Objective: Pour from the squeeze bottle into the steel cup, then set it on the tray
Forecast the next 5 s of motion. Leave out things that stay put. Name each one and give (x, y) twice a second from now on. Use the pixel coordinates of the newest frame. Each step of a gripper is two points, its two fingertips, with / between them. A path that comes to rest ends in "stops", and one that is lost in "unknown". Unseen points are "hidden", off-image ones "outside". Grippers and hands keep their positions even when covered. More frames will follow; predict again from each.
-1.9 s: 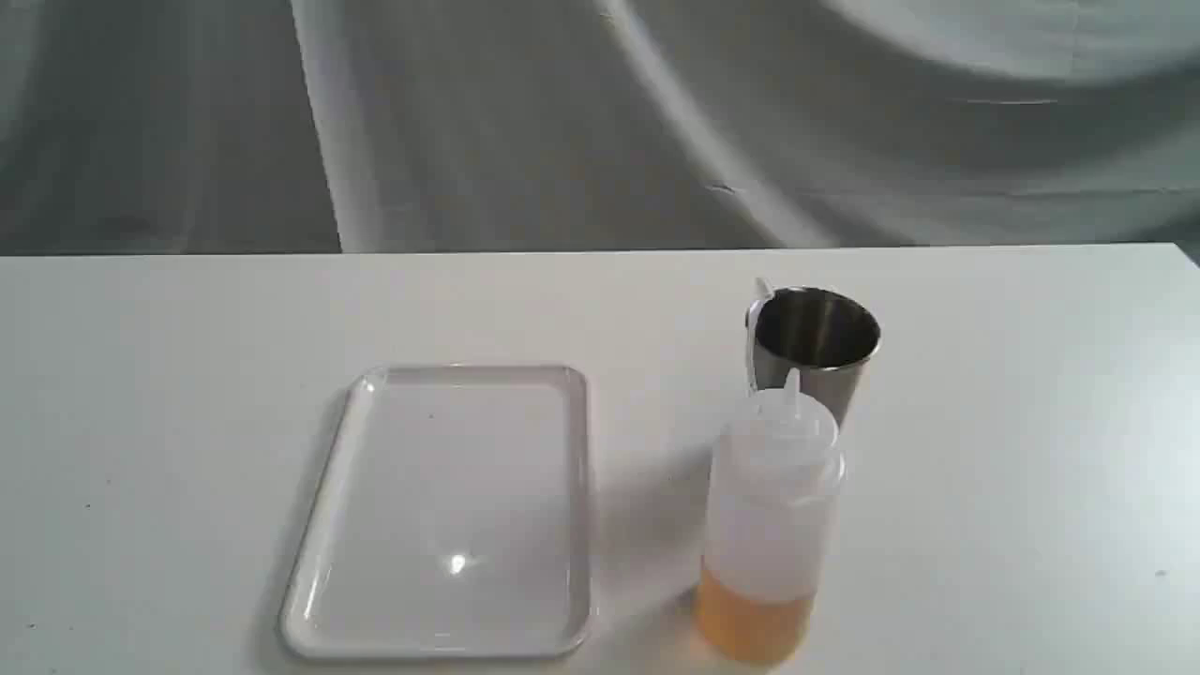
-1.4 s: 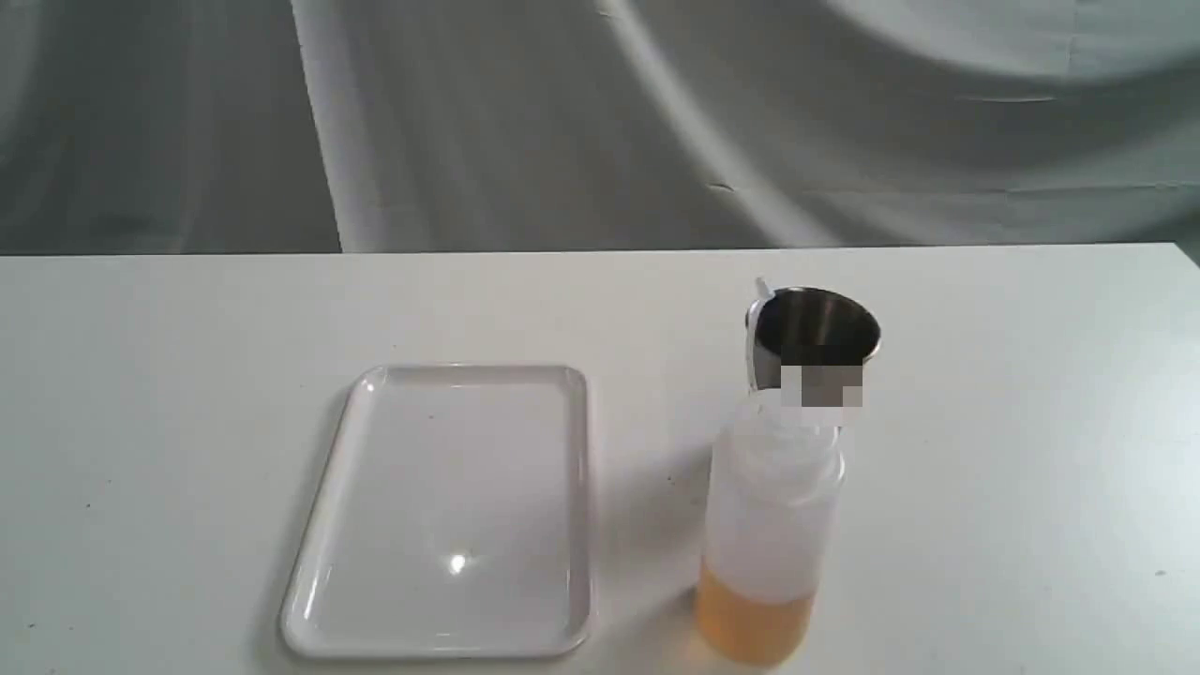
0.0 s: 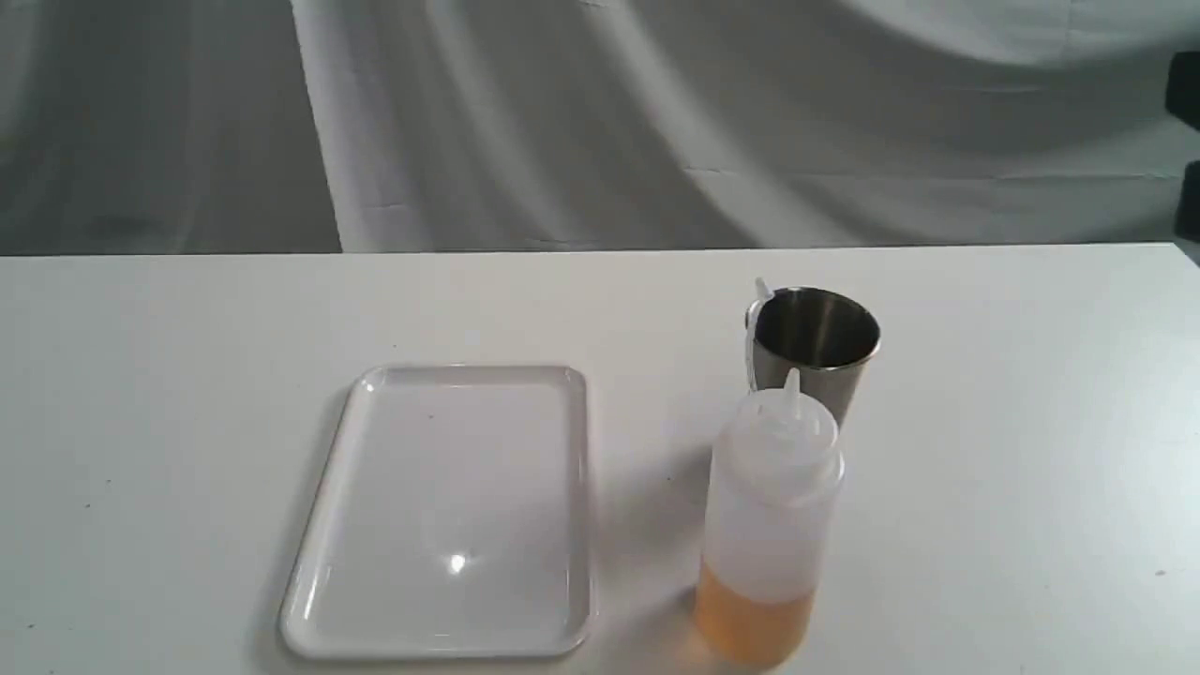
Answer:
robot's right gripper: (1188, 80)/(1188, 80) (984, 180)/(984, 180) (928, 450)/(928, 450) (826, 581)/(826, 581) (854, 645)/(854, 645) (845, 627)/(888, 604) (787, 634)/(927, 559) (786, 608)/(927, 529) (754, 634)/(884, 540) (711, 599)/(834, 515) (710, 591)/(833, 508)

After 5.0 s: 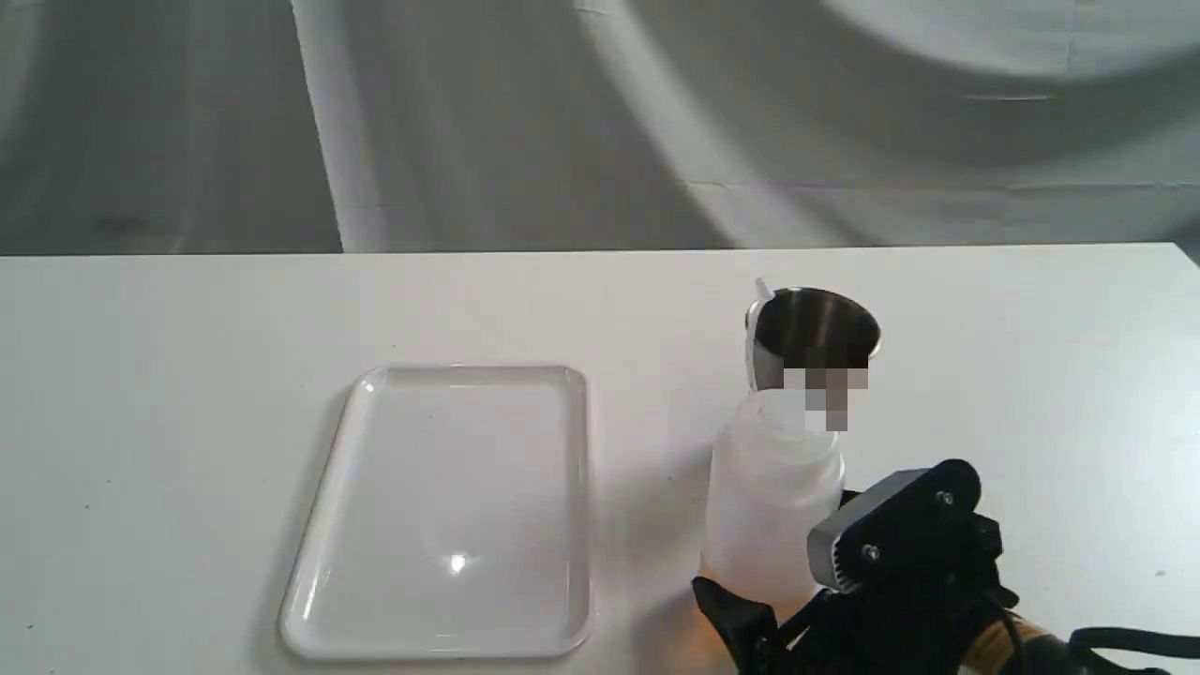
translucent squeeze bottle with amber liquid: (769, 527) (772, 526) (793, 501) (838, 441) (853, 255) (1099, 135) (1083, 190) (1068, 246) (1050, 285) (1035, 292) (1034, 237)
robot's right gripper: (710, 591)/(833, 508) (717, 573)/(819, 504) (726, 570)/(813, 510) (770, 481)/(871, 448) (789, 319)/(902, 269) (1031, 203)/(1169, 126) (1088, 225)/outside (1038, 312)/(1129, 217) (1045, 342)/(1103, 238) (1029, 340)/(1066, 236) (1019, 268)/(1050, 164)

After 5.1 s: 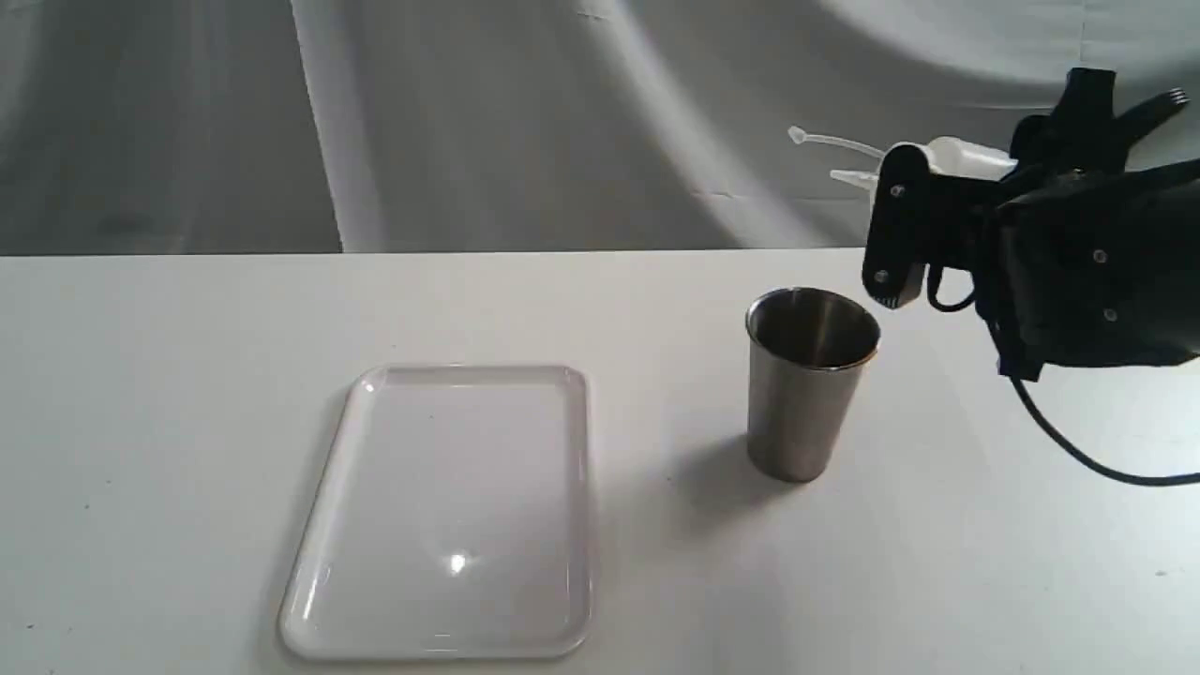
translucent squeeze bottle with amber liquid: (1035, 217) (1043, 217) (1050, 214) (1054, 192) stops
robot's right gripper: (1025, 265)/(1051, 160) (1046, 269)/(1056, 162) (1068, 267)/(1054, 161) (1078, 237)/(1051, 134) (1086, 235)/(1043, 137) stops

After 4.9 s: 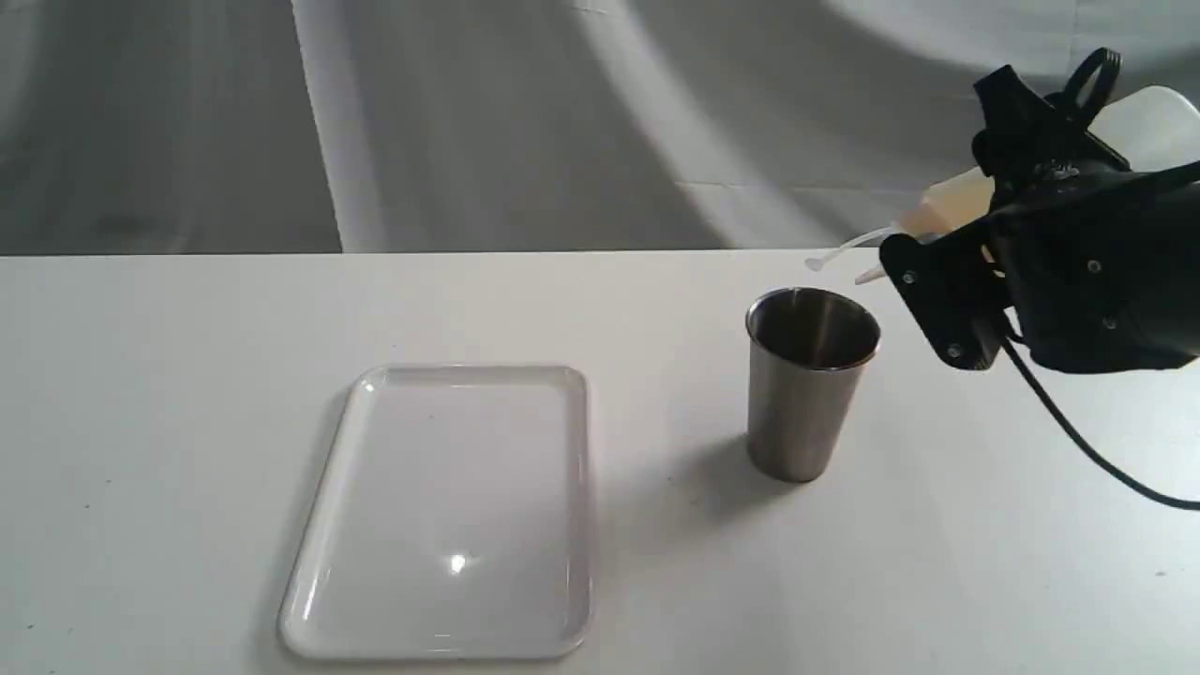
translucent squeeze bottle with amber liquid: (1056, 184) (1052, 191) (1037, 221) (1017, 234) (1029, 248) (1057, 178) (797, 75) (709, 4) (500, 111) (434, 304) (384, 366)
robot's right gripper: (1090, 231)/(1035, 139) (1075, 236)/(1051, 133) (1036, 270)/(1064, 166) (987, 278)/(1077, 207) (977, 288)/(1090, 253) (994, 244)/(1115, 213) (766, 103)/(869, 67) outside (429, 140)/(526, 99) (406, 366)/(479, 307) (361, 417)/(424, 347)

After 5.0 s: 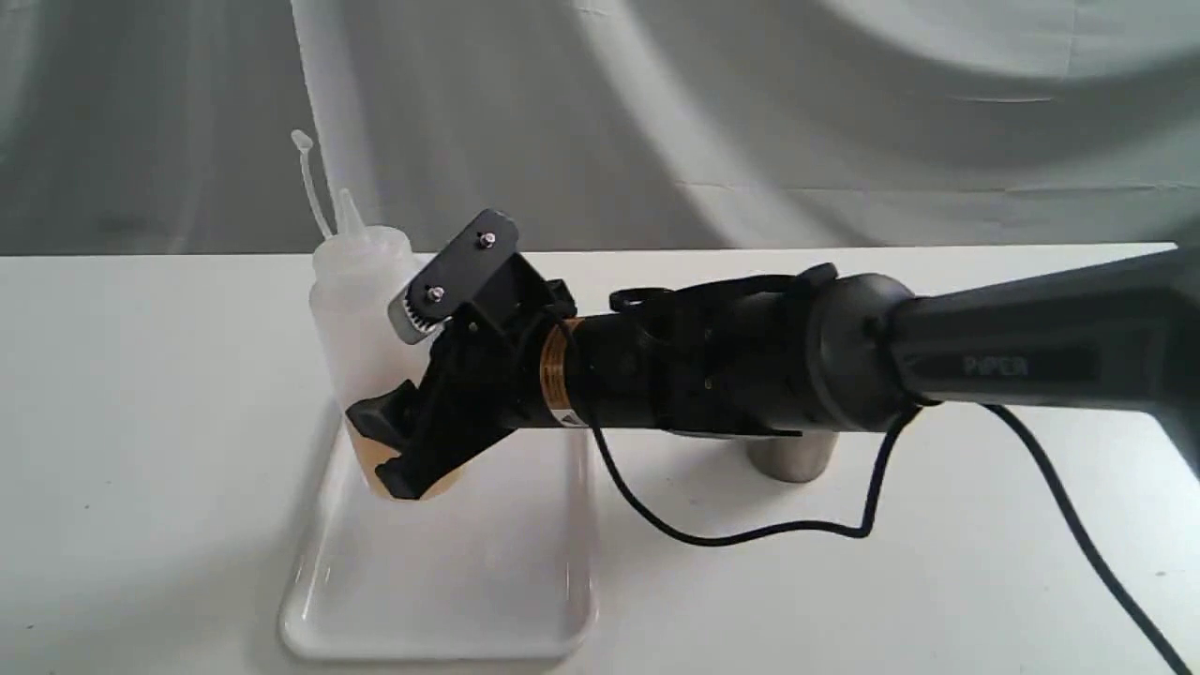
translucent squeeze bottle with amber liquid: (384, 364) (376, 391) (375, 394) (373, 397) (383, 382) (398, 377) (415, 379) (420, 382) (425, 387) stops
robot's right gripper: (361, 416)/(425, 347) (357, 456)/(413, 380) (355, 458)/(411, 382) (356, 449)/(412, 375) (361, 430)/(420, 358) (374, 421)/(436, 354) (386, 417)/(452, 357) (398, 426)/(463, 366) (397, 427)/(464, 366) (381, 425)/(467, 348) (346, 294)/(446, 216)

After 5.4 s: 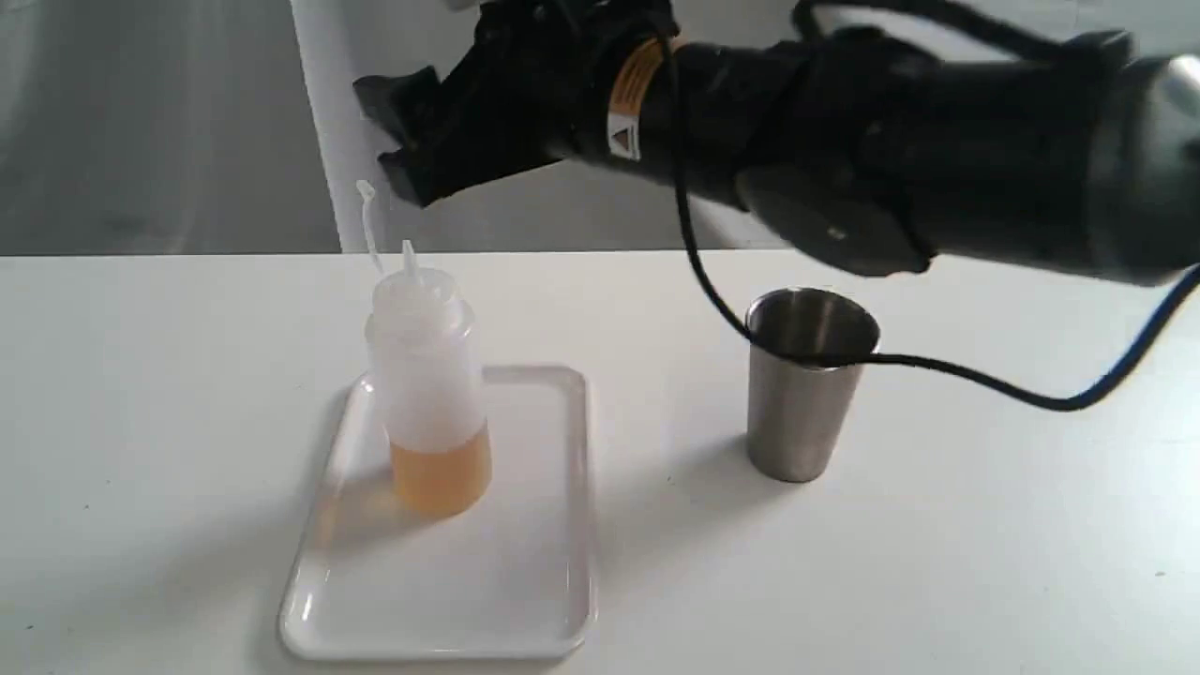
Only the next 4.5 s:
robot's right gripper: (374, 94)/(488, 22) (686, 3)/outside (875, 24)/(875, 24) outside outside outside outside outside outside outside

